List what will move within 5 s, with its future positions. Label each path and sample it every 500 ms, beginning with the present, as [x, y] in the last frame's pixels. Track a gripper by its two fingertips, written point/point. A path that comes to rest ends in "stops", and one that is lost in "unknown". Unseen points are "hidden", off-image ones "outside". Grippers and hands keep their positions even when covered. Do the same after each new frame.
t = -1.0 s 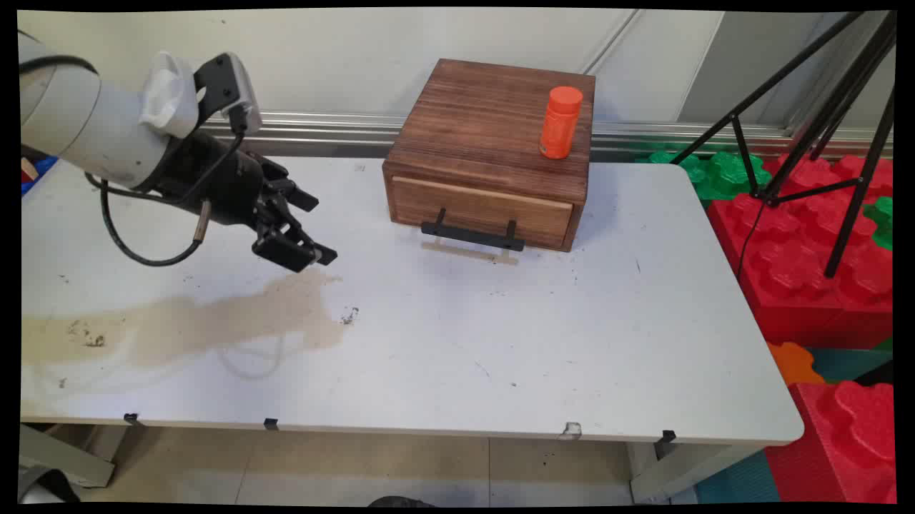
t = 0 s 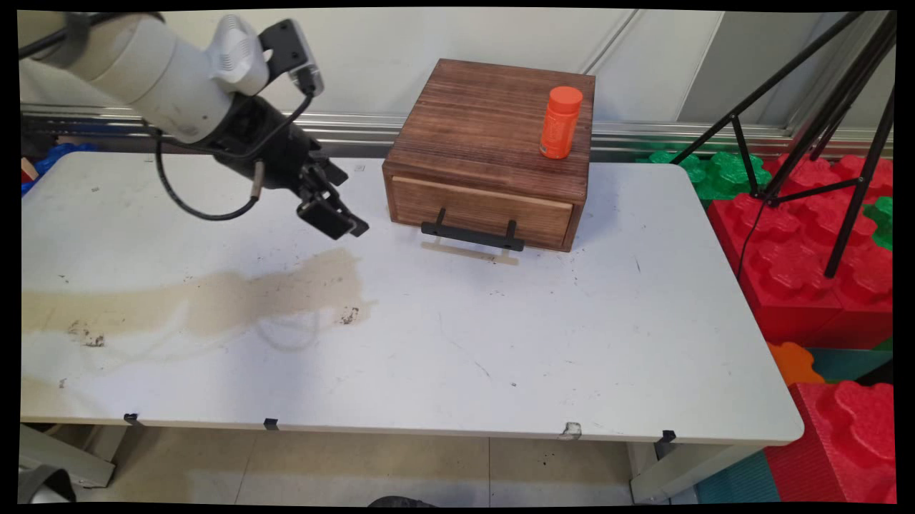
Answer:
black robot gripper: [365, 228]/[345, 177] [385, 226]/[365, 174] [412, 230]/[396, 177] [430, 235]/[423, 184] [448, 241]/[445, 190] [462, 254]/[462, 204] [469, 266]/[470, 216] [473, 275]/[476, 225] [473, 286]/[476, 236] [475, 296]/[477, 245] [472, 313]/[475, 260]

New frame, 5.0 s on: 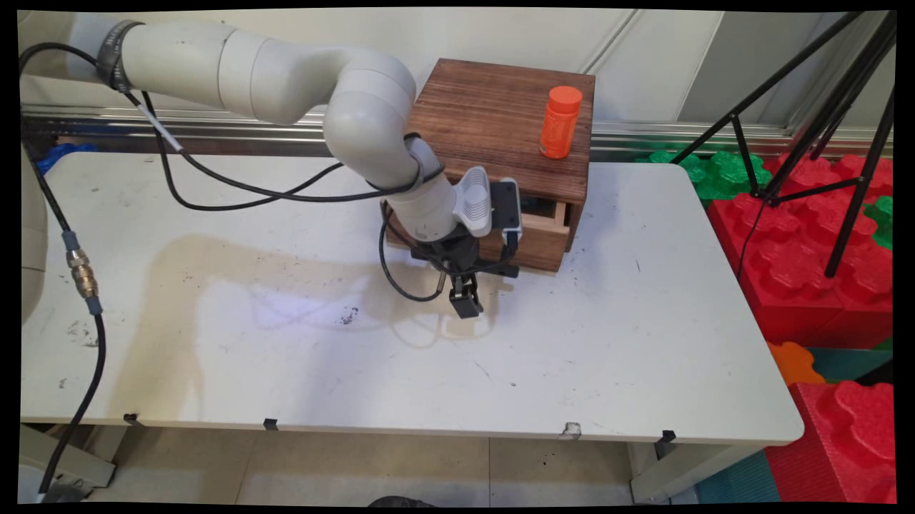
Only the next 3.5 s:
wooden drawer with black handle: [490, 183] [487, 196] [485, 208] [483, 222] [480, 235] [478, 246] [476, 256] [475, 263]
blue snack pack: [530, 183] [527, 195] [525, 206] [523, 219] [520, 231] [518, 242] [516, 250] [515, 256]
orange and dark candy packet: hidden hidden [476, 193] [474, 203] [471, 214] [468, 225] [465, 233] [463, 238]
black robot gripper: [472, 313]/[475, 260] [466, 333]/[470, 277] [459, 353]/[465, 295] [452, 375]/[458, 316] [445, 396]/[452, 333] [439, 417]/[446, 351] [436, 433]/[444, 365] [435, 444]/[442, 374]

